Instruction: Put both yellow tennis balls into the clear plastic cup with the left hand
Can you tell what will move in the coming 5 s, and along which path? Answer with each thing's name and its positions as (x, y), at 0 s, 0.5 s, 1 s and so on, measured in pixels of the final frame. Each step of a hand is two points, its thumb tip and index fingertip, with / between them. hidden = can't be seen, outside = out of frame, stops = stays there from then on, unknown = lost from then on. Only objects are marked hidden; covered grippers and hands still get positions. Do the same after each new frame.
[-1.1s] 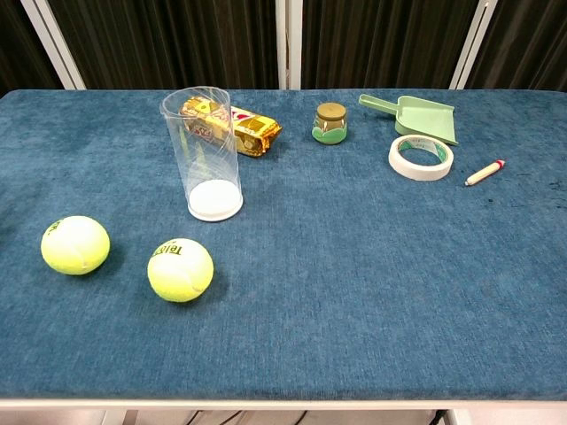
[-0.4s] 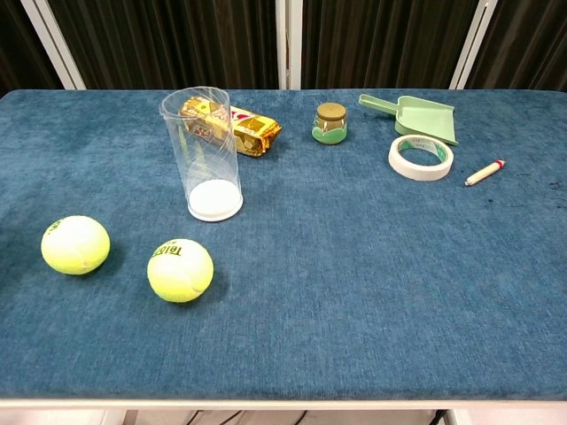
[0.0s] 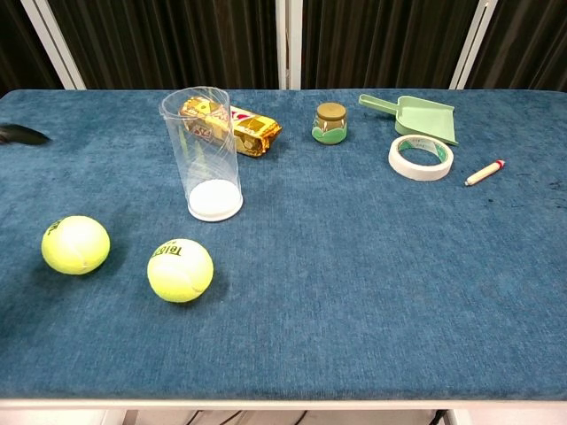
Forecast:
yellow tennis ball: (75, 245) (75, 245) (74, 247) (63, 201) (56, 107) (128, 54) (170, 65) (182, 70) (189, 95) (207, 187) (205, 185)
left robot hand: (0, 248)/(51, 140) (40, 286)/(104, 186) (58, 274)/(98, 224) (51, 230)/(83, 176) (48, 140)/(71, 77) (121, 84)/(142, 27) (163, 93)/(183, 38) (175, 97)/(197, 38) (170, 97)/(202, 22) (152, 71)/(177, 0) (91, 235)/(129, 182)

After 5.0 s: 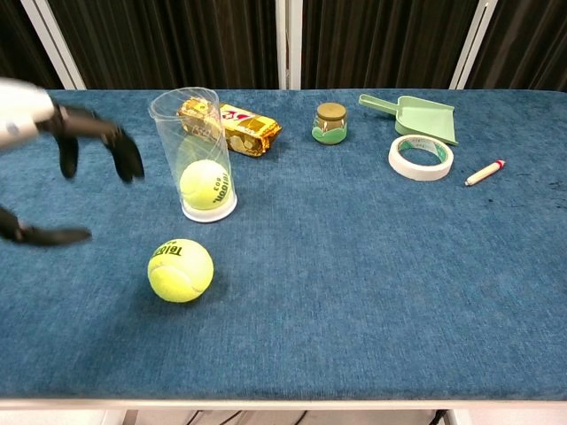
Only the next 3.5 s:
yellow tennis ball: (181, 270) (181, 270) (179, 268) (160, 220) (123, 70) (162, 61) (189, 116) (199, 146)
left robot hand: (91, 235)/(129, 182) (139, 289)/(207, 200) (168, 306)/(224, 245) (157, 253)/(191, 203) (126, 105)/(151, 42) (167, 91)/(185, 34) (167, 94)/(191, 20) (95, 83)/(107, 1)

